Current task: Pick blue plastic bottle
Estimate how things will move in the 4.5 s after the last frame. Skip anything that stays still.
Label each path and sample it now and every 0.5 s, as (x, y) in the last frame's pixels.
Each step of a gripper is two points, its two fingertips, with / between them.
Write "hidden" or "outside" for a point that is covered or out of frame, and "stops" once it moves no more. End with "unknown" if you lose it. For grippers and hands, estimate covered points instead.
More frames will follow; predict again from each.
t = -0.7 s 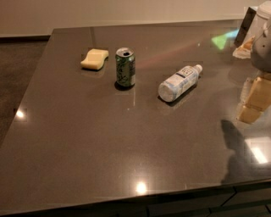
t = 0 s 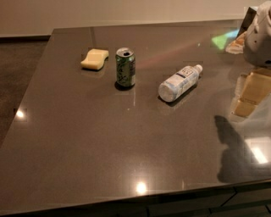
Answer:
plastic bottle with blue and white label: (180, 84) (180, 84) (180, 84) (180, 84) (180, 84) (180, 84) (180, 84) (178, 82) (178, 75) (181, 64)
robot gripper: (227, 50)/(236, 119) (208, 43)/(223, 103) (191, 42)/(212, 94) (179, 46)/(205, 89) (176, 52)/(203, 90) (172, 57)/(201, 91) (171, 64)/(199, 92) (174, 67)/(192, 85) (177, 62)/(192, 79) (179, 51)/(196, 69)

